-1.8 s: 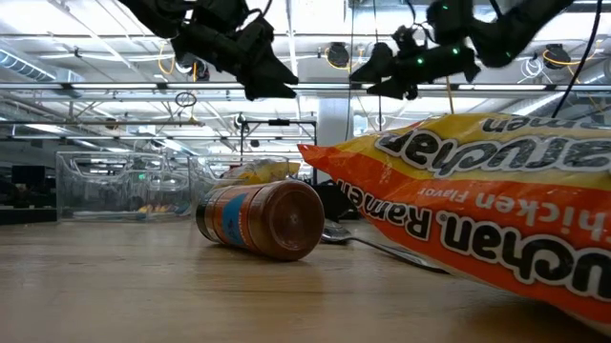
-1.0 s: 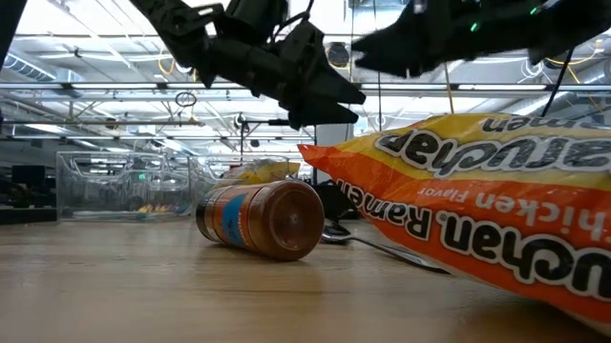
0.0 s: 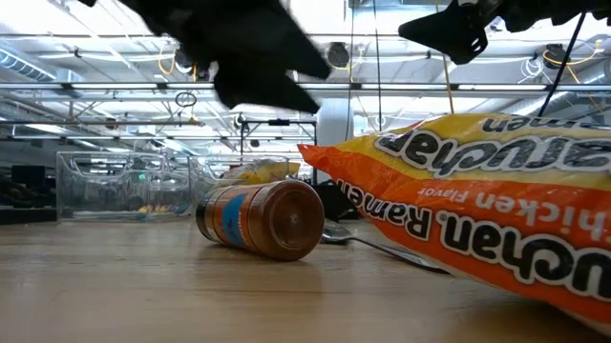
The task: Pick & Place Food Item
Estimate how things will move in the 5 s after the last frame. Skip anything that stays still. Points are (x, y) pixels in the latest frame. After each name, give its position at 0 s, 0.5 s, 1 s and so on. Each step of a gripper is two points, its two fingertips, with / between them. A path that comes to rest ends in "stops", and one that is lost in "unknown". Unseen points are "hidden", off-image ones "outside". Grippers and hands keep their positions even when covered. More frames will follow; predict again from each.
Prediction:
orange spice bottle: (260, 219) (260, 219) (260, 219) (260, 219) (270, 219) (282, 220) (292, 220) stops
robot's left gripper: (321, 110)/(330, 77) (273, 171)/(267, 162) (242, 131)/(210, 113) (247, 165)/(199, 165) (253, 209)/(201, 215) (255, 239)/(204, 246) (278, 218)/(240, 217) (301, 143)/(284, 120) (316, 196)/(314, 175) (318, 221)/(321, 206) (315, 225)/(319, 215)
robot's right gripper: outside/(398, 32) outside/(398, 43) (423, 5)/(402, 42) (402, 25)/(392, 53) (397, 30)/(390, 57) (399, 38)/(392, 63) (406, 46)/(396, 75) (411, 51)/(399, 81) (409, 53)/(397, 80) (401, 60)/(393, 84) (400, 61)/(392, 84)

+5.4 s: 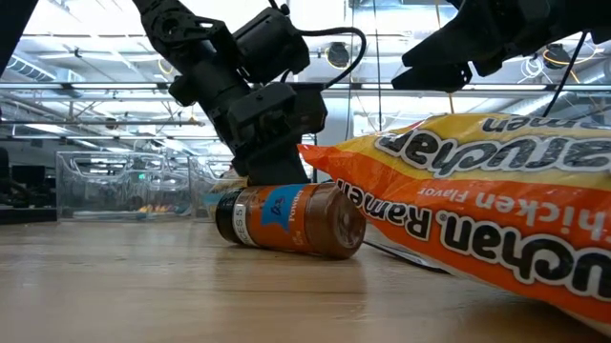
orange spice bottle: (290, 220) (290, 220) (290, 220) (267, 221) (237, 221) (208, 222) (242, 222) (277, 221) (289, 221) stops
silver spoon: (376, 247) (373, 247) (370, 247) (326, 219) (262, 172) (178, 93) (155, 127) (133, 160) (126, 181) (130, 194) (134, 205)
robot's left gripper: (314, 225)/(317, 217) (315, 225)/(319, 218) (320, 242)/(327, 235) (333, 224)/(334, 223) (275, 127)/(275, 127) (184, 59)/(184, 59) (165, 67)/(165, 67) (155, 128)/(155, 128) (150, 168)/(150, 168) (157, 181)/(157, 181) (162, 183)/(164, 183)
robot's right gripper: (400, 61)/(392, 84) (400, 61)/(392, 84) (401, 63)/(393, 85) (402, 66)/(394, 87) (403, 69)/(394, 88) (403, 68)/(394, 87) (402, 67)/(394, 87) (402, 67)/(394, 87) (404, 71)/(395, 89) stops

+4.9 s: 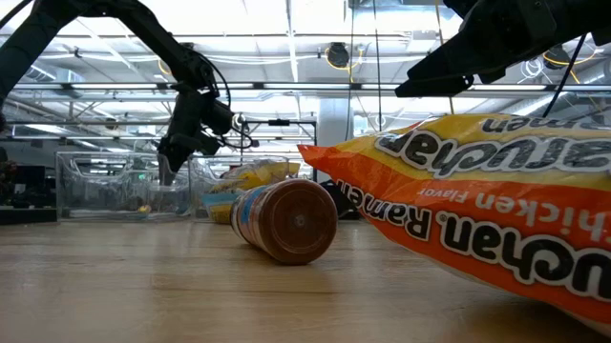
robot's left gripper: (162, 183)/(164, 183) (154, 176)/(156, 176) (189, 129)/(192, 126) (230, 92)/(231, 86) (242, 75)/(240, 64) (237, 55)/(235, 43) (233, 44)/(229, 30) (233, 34)/(230, 17) (234, 34)/(231, 17) (231, 29)/(227, 11) (231, 29)/(227, 12)
robot's right gripper: (406, 75)/(396, 92) (406, 76)/(396, 93) (400, 59)/(390, 78) (390, 28)/(380, 44) (371, 46)/(373, 61) (368, 45)/(372, 64) (367, 43)/(373, 67) (368, 49)/(374, 75) stops

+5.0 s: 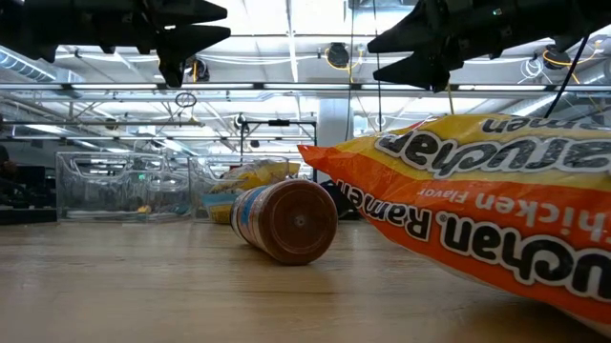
robot's left gripper: (231, 29)/(227, 12) (231, 37)/(227, 21) (236, 34)/(234, 22) (240, 57)/(242, 37) (241, 51)/(239, 27) (228, 30)/outside (228, 76)/(214, 33) (298, 72)/(294, 30) (312, 80)/(313, 50) (321, 104)/(316, 75) (322, 112)/(315, 84)
robot's right gripper: (368, 49)/(374, 75) (367, 47)/(374, 73) (367, 43)/(373, 70) (367, 44)/(373, 71) (367, 44)/(373, 71) (367, 44)/(373, 71) (369, 27)/(370, 65) outside/(388, 41) (397, 153)/(382, 177) (402, 198)/(381, 226) (405, 213)/(387, 238)

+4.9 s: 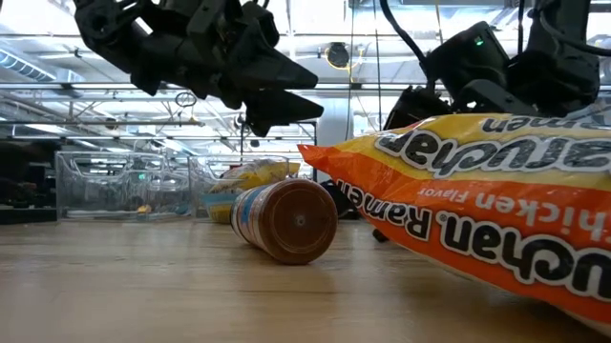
purple spoon with green handle: hidden hidden hidden hidden (369, 96) (341, 69) (306, 51) (305, 52) stops
robot's left gripper: (322, 111)/(315, 83) (322, 112)/(315, 82) (322, 112)/(315, 82) (321, 105)/(315, 77) (310, 83)/(309, 58) (315, 72)/(316, 42) (316, 71)/(318, 40) (315, 77)/(317, 50) (315, 71)/(316, 60) (315, 68)/(315, 67) (315, 70)/(315, 70)
robot's right gripper: (399, 211)/(383, 236) (408, 224)/(394, 240) (394, 231)/(393, 232) (349, 143)/(349, 143) (352, 58)/(352, 58) (341, 38)/(341, 38) (306, 25)/(306, 25) stops

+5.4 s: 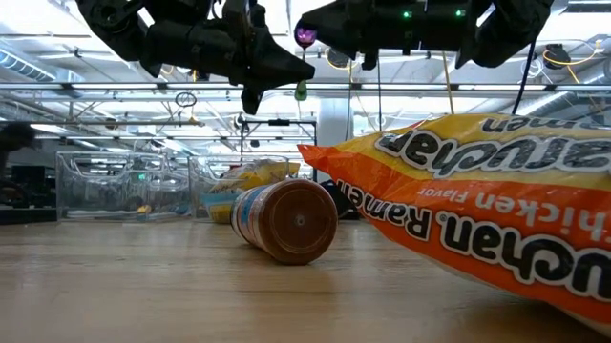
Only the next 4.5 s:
purple spoon with green handle: (304, 59) (271, 66) (213, 86) (154, 106) (150, 151) (152, 174) (154, 188) (151, 201) (151, 206) (151, 209)
robot's left gripper: (314, 72)/(314, 71) (286, 77)/(286, 76) (197, 84)/(197, 84) (154, 121)/(154, 121) (147, 163)/(147, 163) (158, 180)/(158, 180) (146, 197)/(146, 197) (139, 212)/(140, 212) (138, 212)/(142, 213) (134, 198)/(142, 199)
robot's right gripper: (305, 22)/(311, 33) (314, 11)/(322, 27) (336, 34)/(341, 45) (347, 70)/(352, 82) (365, 104)/(370, 118) (374, 107)/(378, 123) stops

